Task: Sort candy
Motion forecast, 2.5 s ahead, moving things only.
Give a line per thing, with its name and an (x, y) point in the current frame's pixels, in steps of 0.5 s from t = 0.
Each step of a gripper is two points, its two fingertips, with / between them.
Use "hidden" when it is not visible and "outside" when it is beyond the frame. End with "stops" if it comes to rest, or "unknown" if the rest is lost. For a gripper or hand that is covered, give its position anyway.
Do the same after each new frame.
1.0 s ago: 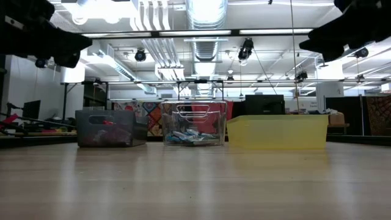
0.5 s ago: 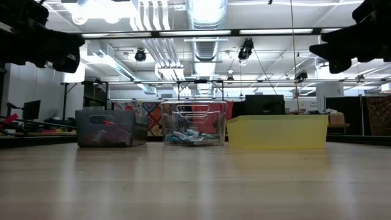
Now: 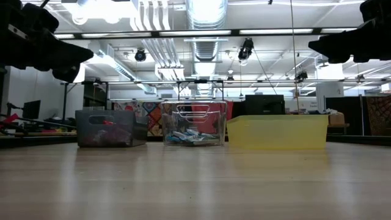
robot's left gripper: (91, 56)/(91, 56) (92, 63)/(92, 63) (92, 69)/(92, 69) stops
robot's right gripper: (317, 52)/(307, 54) (313, 53)/(305, 61) stops

